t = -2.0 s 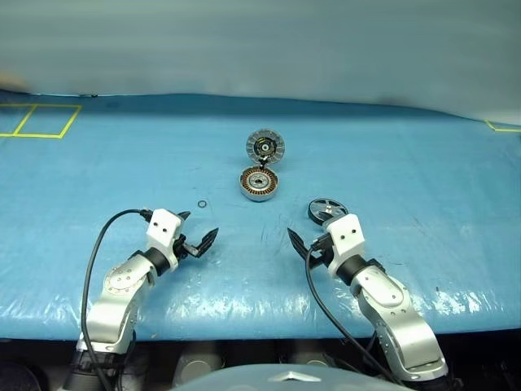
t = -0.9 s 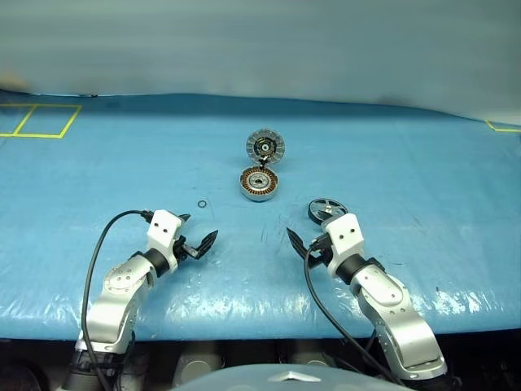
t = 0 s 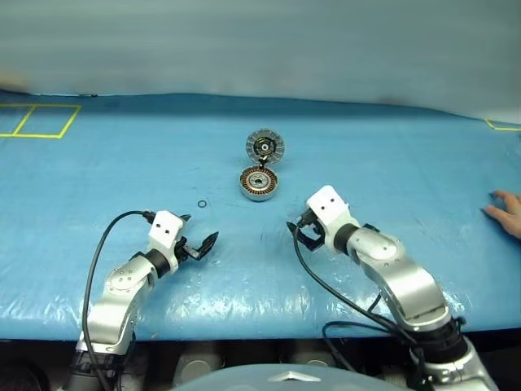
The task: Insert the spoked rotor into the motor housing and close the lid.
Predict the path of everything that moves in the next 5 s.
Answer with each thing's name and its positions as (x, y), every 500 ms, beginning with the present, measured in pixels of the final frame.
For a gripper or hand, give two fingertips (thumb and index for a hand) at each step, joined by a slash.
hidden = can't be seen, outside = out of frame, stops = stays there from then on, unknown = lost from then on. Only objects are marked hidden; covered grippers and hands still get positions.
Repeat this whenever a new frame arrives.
motor housing with copper coils: (259, 183) (259, 183) (259, 183) (253, 207) (248, 237) stops
round motor lid: (265, 147) (265, 147) (265, 147) (257, 167) (255, 194) (258, 196) stops
small metal ring: (202, 204) (202, 204) (202, 204) (200, 207) (199, 208) (199, 208) (200, 205) (203, 204) (203, 204) (235, 183) (235, 188)
left gripper: (191, 215)/(219, 232) (199, 216)/(225, 234) (199, 221)/(226, 239) (196, 221)/(224, 239) (193, 222)/(221, 239) (194, 223)/(221, 240) (192, 221)/(220, 238) (182, 200)/(209, 211) (184, 196)/(211, 209) stops
right gripper: (287, 222)/(313, 207) (247, 203)/(269, 177) (247, 208)/(266, 175) (243, 221)/(261, 195) (238, 250)/(257, 225) (224, 260)/(256, 224) (227, 239)/(259, 216) (269, 249)/(295, 231) (269, 252)/(295, 233) stops
human hand: (484, 209)/(493, 193) (480, 209)/(490, 194) (479, 208)/(488, 192) (474, 209)/(483, 194) (471, 211)/(479, 195) (476, 210)/(486, 195) (488, 205)/(492, 191) (250, 164)/(237, 160) (218, 194)/(201, 197) (240, 182)/(231, 182) (239, 185)/(231, 186)

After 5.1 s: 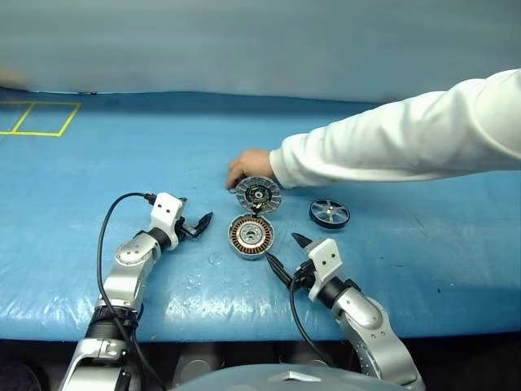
small metal ring: (233, 191) (219, 195) (208, 264) (210, 263) (210, 262) (210, 262) (210, 262) (210, 262) (212, 239) (225, 222) (244, 226)
left gripper: (186, 199)/(213, 212) (187, 200)/(213, 215) (187, 202)/(213, 217) (185, 201)/(211, 217) (187, 206)/(212, 225) (194, 214)/(217, 239) (216, 234)/(235, 262) (213, 244)/(227, 263) (219, 226)/(227, 237) (232, 213)/(239, 223) (250, 218)/(256, 229)
human hand: (237, 187)/(229, 188) (223, 196)/(214, 192) (211, 262)/(202, 253) (346, 211)/(335, 205) (459, 187)/(452, 181) (498, 204)/(499, 189) (499, 204)/(500, 190) (497, 204)/(498, 188) (501, 204)/(502, 188) stops

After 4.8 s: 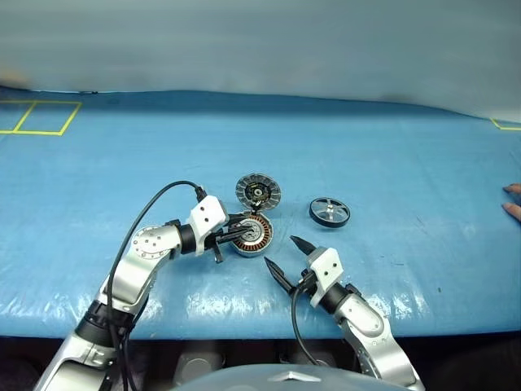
small metal ring: (241, 225) (250, 228) hidden (251, 229) (251, 230) hidden hidden (248, 230) stops
left gripper: (247, 216)/(252, 228) (255, 221)/(261, 231) (261, 222)/(266, 233) (255, 205)/(264, 226) (224, 224)/(226, 226) (222, 244)/(224, 247) (221, 248)/(224, 251) (223, 248)/(225, 251) stops
right gripper: (265, 257)/(291, 236) (263, 257)/(289, 236) (263, 257)/(289, 237) (265, 257)/(291, 237) (278, 226)/(287, 220) (252, 230)/(256, 227) (244, 232)/(247, 230) stops

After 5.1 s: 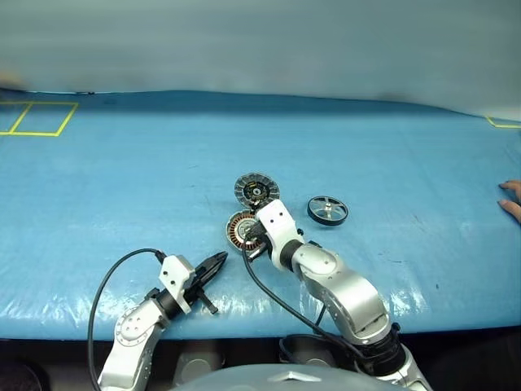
right gripper: (247, 231)/(250, 229) (245, 231)/(247, 229) (245, 231)/(247, 229) (245, 231)/(247, 229) (244, 231)/(246, 229) (245, 232)/(247, 230) (245, 234)/(248, 231) (246, 234)/(248, 232) (245, 232)/(247, 230) (250, 231)/(252, 229) (319, 213)/(330, 202)

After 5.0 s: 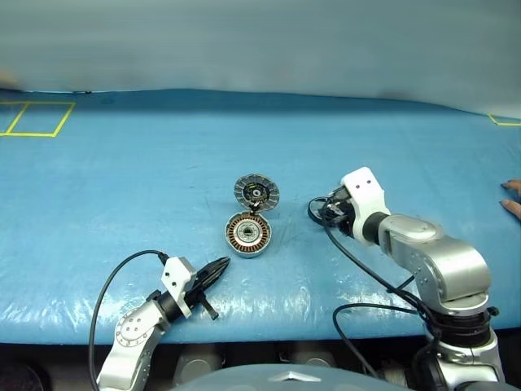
spoked rotor: (329, 212) (329, 212) (330, 213) (324, 215) (328, 213) (309, 221) (313, 220) (314, 220) (314, 219) (316, 224) (269, 224)
right gripper: (319, 213)/(330, 202) (317, 213)/(337, 205) (321, 217)/(345, 211) (317, 223)/(343, 218) (319, 223)/(344, 217) (306, 234)/(330, 216) (304, 227)/(323, 206) (311, 227)/(324, 210) (313, 225)/(320, 216) (317, 231)/(322, 225) (268, 231)/(273, 226)

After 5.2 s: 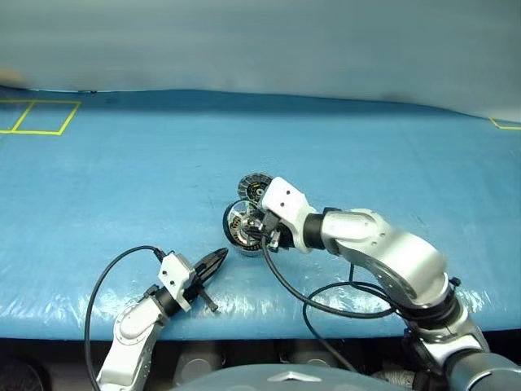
round motor lid: (260, 191) (264, 192) (263, 192) (260, 191) (260, 193) (258, 203) (252, 229) stops
spoked rotor: (246, 223) (257, 226) (256, 229) (252, 230) (252, 230) (252, 230) hidden hidden hidden hidden hidden
right gripper: (243, 231)/(248, 226) (257, 232)/(261, 227) (258, 234)/(263, 228) (270, 212)/(275, 205) (282, 181)/(285, 177) (247, 192)/(250, 189) (238, 224)/(243, 220) (235, 226)/(240, 219) (237, 232)/(256, 213) stops

